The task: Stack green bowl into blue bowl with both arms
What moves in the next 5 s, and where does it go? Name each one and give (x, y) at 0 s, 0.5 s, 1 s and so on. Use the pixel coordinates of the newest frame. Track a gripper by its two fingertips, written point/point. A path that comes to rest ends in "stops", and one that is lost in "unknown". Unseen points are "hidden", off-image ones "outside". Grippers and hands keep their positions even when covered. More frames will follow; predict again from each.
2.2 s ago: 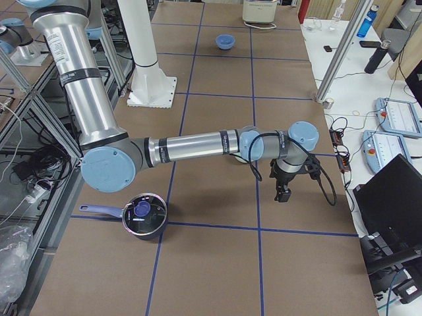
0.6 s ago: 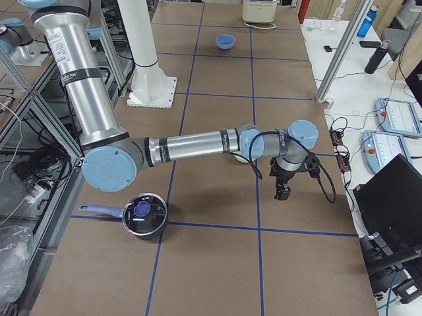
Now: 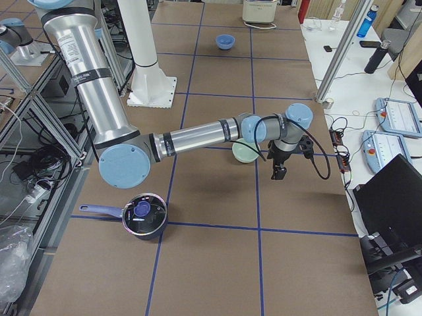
green bowl: (246, 150) (246, 150) (246, 150) (246, 150) (246, 150) (246, 150) (246, 150) (246, 149) (246, 149) (248, 146) (250, 140)
robot's left gripper: outside (244, 4)/(241, 7) (237, 16)/(235, 20) (234, 26)/(231, 29) (230, 33)/(228, 37) (230, 34)/(227, 38) (230, 35)/(227, 38) (230, 36)/(227, 39) (228, 39)/(227, 40) stops
robot's right gripper: (268, 156)/(273, 175) (264, 147)/(268, 164) (257, 149)/(262, 166) (253, 146)/(257, 162) (251, 146)/(255, 162) (252, 151)/(256, 167) (251, 155)/(255, 171) (250, 155)/(253, 168) (250, 160)/(251, 161) (248, 158)/(248, 159) (250, 153)/(250, 154)

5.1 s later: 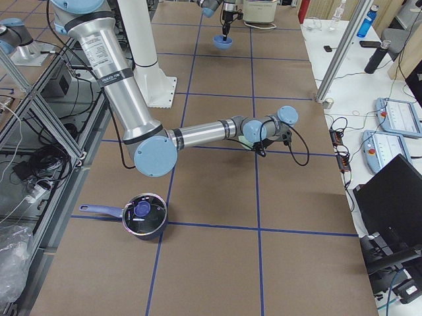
green bowl: (251, 139) (254, 126) (257, 113) (260, 103) (259, 102) (259, 101) (259, 101) (259, 101) (256, 96) (253, 91) (250, 86)
blue bowl: (223, 41) (225, 53) (227, 65) (228, 76) (227, 83) (226, 87) (225, 87) (224, 88) stops
robot's left gripper: (225, 40)/(224, 40) (230, 42)/(230, 42) (228, 58)/(228, 58) (228, 76)/(228, 76) (228, 81)/(228, 82) (225, 83)/(225, 84) (225, 84)/(225, 84) (225, 84)/(224, 84) (224, 82)/(223, 86) (224, 75)/(222, 80) (234, 56)/(233, 59)
robot's right gripper: (252, 149)/(252, 150) (259, 134)/(259, 135) (262, 118)/(262, 119) (260, 110)/(260, 111) (259, 109)/(259, 110) (259, 110)/(259, 110) (259, 110)/(259, 110) (259, 110)/(259, 111) (259, 110)/(259, 111) (259, 107)/(259, 108) (249, 94)/(249, 95)

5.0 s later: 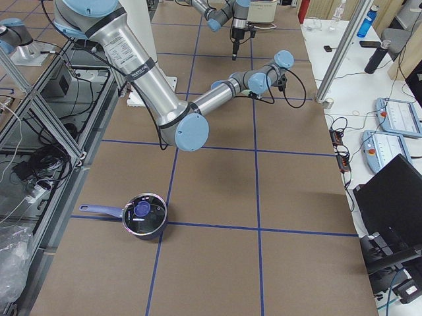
green bowl: (250, 86) (240, 80) (231, 81) (222, 81) (222, 83) (222, 85) stops
robot's left gripper: (234, 57)/(233, 60) (246, 32)/(244, 35) (250, 16)/(247, 19) (252, 6)/(250, 9) outside outside stops
robot's right gripper: (249, 94)/(249, 95) (238, 87)/(238, 87) (229, 89)/(229, 90) (222, 87)/(222, 87) (221, 89)/(221, 90) (223, 90)/(223, 91) (225, 92)/(225, 93) (224, 92)/(224, 93) (224, 93)/(224, 94) (224, 88)/(225, 97) (239, 85)/(240, 99)

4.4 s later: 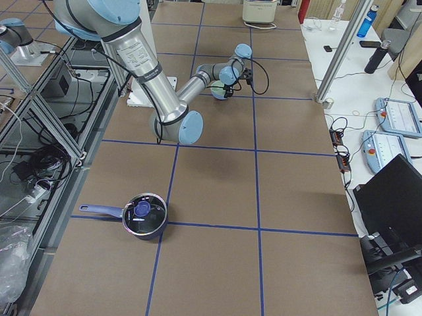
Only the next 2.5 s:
robot's right gripper: (224, 89)/(225, 96) (235, 84)/(236, 97) (265, 112)/(267, 128) (285, 148)/(291, 166) (286, 166)/(293, 186) (282, 172)/(289, 192)

